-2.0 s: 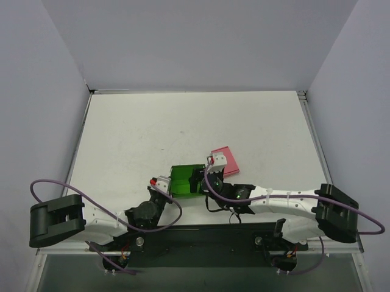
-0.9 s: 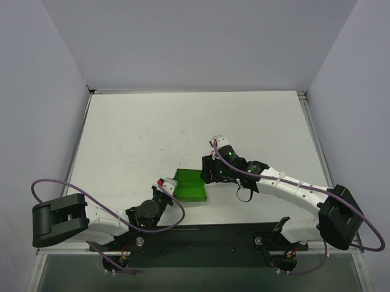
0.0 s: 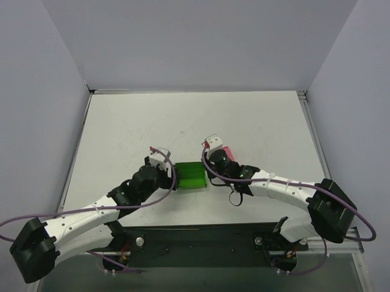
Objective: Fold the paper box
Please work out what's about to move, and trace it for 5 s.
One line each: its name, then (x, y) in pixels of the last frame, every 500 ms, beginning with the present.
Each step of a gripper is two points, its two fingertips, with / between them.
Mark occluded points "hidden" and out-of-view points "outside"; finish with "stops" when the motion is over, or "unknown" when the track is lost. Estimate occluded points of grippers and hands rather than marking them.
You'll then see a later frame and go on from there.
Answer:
green paper box: (191, 175) (190, 174) (189, 175) (189, 175) (191, 176) (191, 177) (190, 180) (191, 186) (193, 189) (193, 191) (192, 192)
robot's left gripper: (164, 168)/(181, 174) (167, 173)/(180, 176) (168, 169)/(177, 171) (173, 167)/(175, 167) (177, 168)/(177, 168) (178, 169)/(178, 169) (177, 174)/(177, 174) (178, 178)/(178, 178) (179, 182)/(179, 182) (179, 185)/(179, 185) (172, 191)/(184, 197)
robot's right gripper: (206, 164)/(206, 164) (205, 163)/(205, 163) (203, 163)/(203, 163) (203, 163)/(203, 163) (205, 164)/(205, 164) (206, 170)/(206, 170) (204, 173)/(204, 173) (199, 186)/(210, 184) (202, 186)/(216, 186) (202, 184)/(215, 187) (202, 190)/(211, 194)

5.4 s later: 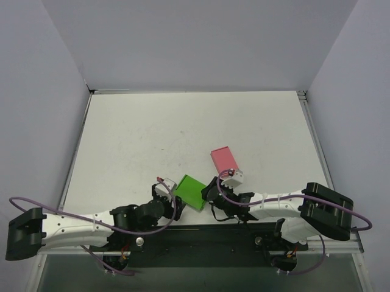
robot's left gripper: (171, 195)/(185, 203) (162, 183)/(176, 184) (171, 190)/(180, 191) (174, 188)/(180, 189) (165, 177)/(179, 179) (160, 177)/(175, 178) (159, 175)/(173, 175) (159, 174)/(173, 174) (164, 181)/(177, 180) stops
robot's right gripper: (204, 191)/(210, 194) (204, 190)/(207, 191) (203, 190)/(206, 191) (199, 190)/(213, 192) (185, 196)/(199, 185) (182, 202)/(192, 189) (187, 197)/(188, 195) (191, 195)/(191, 195) (190, 199)/(192, 197) (184, 199)/(196, 186) (207, 183)/(222, 184)

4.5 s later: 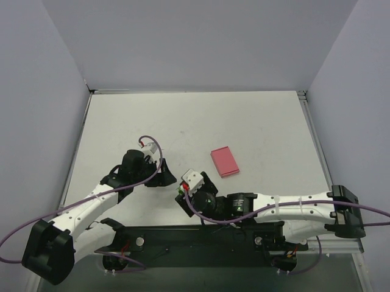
robot's left gripper: (163, 180)/(176, 180) (163, 180)/(176, 180) (163, 181)/(176, 180) (166, 182)/(180, 182) (169, 187)/(181, 186) (179, 187)/(184, 186) (183, 183)/(187, 182) (179, 187)/(183, 186) (177, 191)/(181, 190) (165, 181)/(176, 178) (152, 172)/(165, 172)
robot's right gripper: (184, 198)/(196, 186) (207, 183)/(222, 184) (203, 190)/(215, 196) (207, 194)/(209, 196) (207, 193)/(207, 194) (206, 193)/(206, 193) (193, 192)/(207, 189) (180, 203)/(193, 191) (187, 198)/(193, 191) (194, 189)/(196, 186) (197, 188)/(199, 185)

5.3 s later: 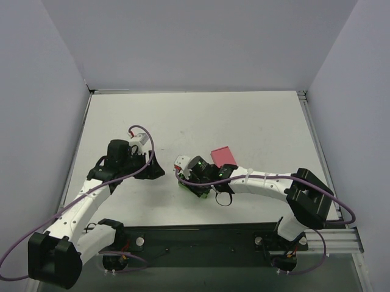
robot's left gripper: (152, 171)/(165, 172) (161, 174)/(173, 179) (175, 170)/(181, 174) (178, 168)/(184, 171) (180, 169)/(186, 173) (181, 170)/(185, 172) (183, 172)/(185, 173) (184, 173)/(185, 173) (185, 174)/(185, 175) (183, 178)/(184, 178) (184, 178)/(185, 178)
robot's right gripper: (191, 188)/(194, 184) (192, 188)/(194, 184) (193, 188)/(195, 185) (193, 187)/(196, 184) (193, 188)/(194, 185) (192, 189)/(194, 185) (192, 189)/(194, 185) (193, 189)/(195, 186) (195, 190)/(197, 186) (193, 192)/(200, 182) (195, 191)/(204, 180)

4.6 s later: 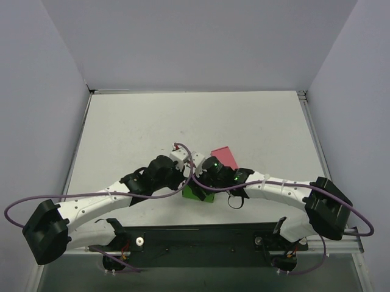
robot's right gripper: (193, 191)/(201, 180) (197, 189)/(206, 179) (203, 194)/(214, 182) (200, 196)/(210, 178) (199, 197)/(206, 178) (200, 200)/(206, 182) (203, 203)/(208, 187) (205, 196)/(206, 192) (202, 193)/(204, 189) stops

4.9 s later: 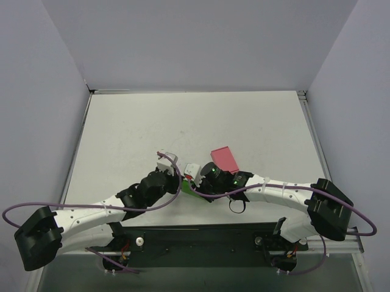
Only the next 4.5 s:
robot's right gripper: (200, 194)/(202, 190) (200, 194)/(202, 190) (200, 194)/(202, 190) (200, 194)/(202, 190) (200, 197)/(204, 189) (205, 188)/(215, 180) (212, 191)/(216, 189) (210, 193)/(212, 192) (213, 191)/(213, 191) (214, 188)/(214, 188)

